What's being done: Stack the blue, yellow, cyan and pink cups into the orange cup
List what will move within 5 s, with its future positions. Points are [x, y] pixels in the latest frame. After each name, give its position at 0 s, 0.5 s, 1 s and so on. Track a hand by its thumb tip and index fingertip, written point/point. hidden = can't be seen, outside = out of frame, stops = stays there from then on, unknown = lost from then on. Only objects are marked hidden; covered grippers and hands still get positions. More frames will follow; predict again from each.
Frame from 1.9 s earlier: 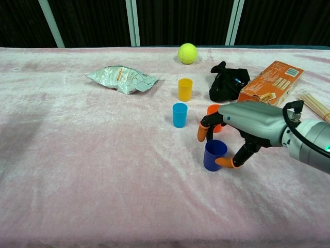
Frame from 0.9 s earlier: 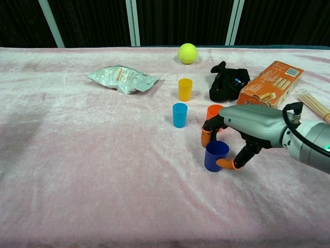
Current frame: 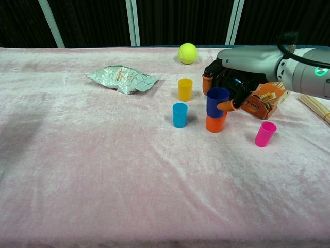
dark blue cup: [217, 102] [219, 104] [218, 113] [217, 117] stops
yellow cup: [185, 89] [185, 89] [185, 89] [185, 89] [185, 89] [185, 89] [185, 91] [186, 84] [200, 73] [212, 83] [222, 97]
robot hand: [218, 106]/[206, 95] [219, 107]/[210, 96] [222, 101]/[208, 76] [217, 82]/[201, 51] [199, 79]/[187, 55] [188, 88]/[178, 70] [185, 93]/[179, 83] [185, 86]/[180, 78] [201, 77]/[193, 68] [213, 87]/[204, 78] [224, 101]/[213, 92]

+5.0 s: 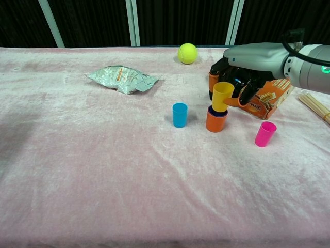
yellow cup: [222, 97] [219, 107] [217, 117] stops
cyan cup: [179, 115] [179, 115] [179, 115] [179, 115] [179, 115] [179, 115] [180, 115] [189, 96] [206, 91] [219, 98] [218, 112]
robot hand: [224, 101]/[213, 92] [224, 106]/[207, 89] [221, 109]/[198, 82] [200, 107]/[180, 79] [187, 116]/[170, 93] [183, 119]/[171, 104] [181, 117]/[173, 107] [191, 98]/[182, 88] [208, 93]/[199, 84] [221, 99]/[212, 91] [230, 111]/[210, 90]

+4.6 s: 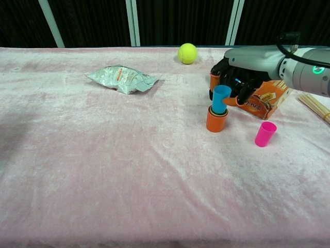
cyan cup: [221, 99] [218, 116] stops
pink cup: [265, 134] [265, 134] [265, 134] [265, 134] [265, 132] [262, 123] [235, 89] [229, 95] [224, 99] [220, 109] [218, 116]
robot hand: [223, 101]/[213, 92] [232, 114]/[209, 89] [252, 127]/[231, 101] [268, 139]/[248, 114] [266, 139]/[252, 125] [262, 129]/[254, 120] [237, 94]/[227, 86] [230, 99]/[220, 93] [226, 102]/[216, 96] [225, 105]/[210, 92] [238, 94]/[216, 71]

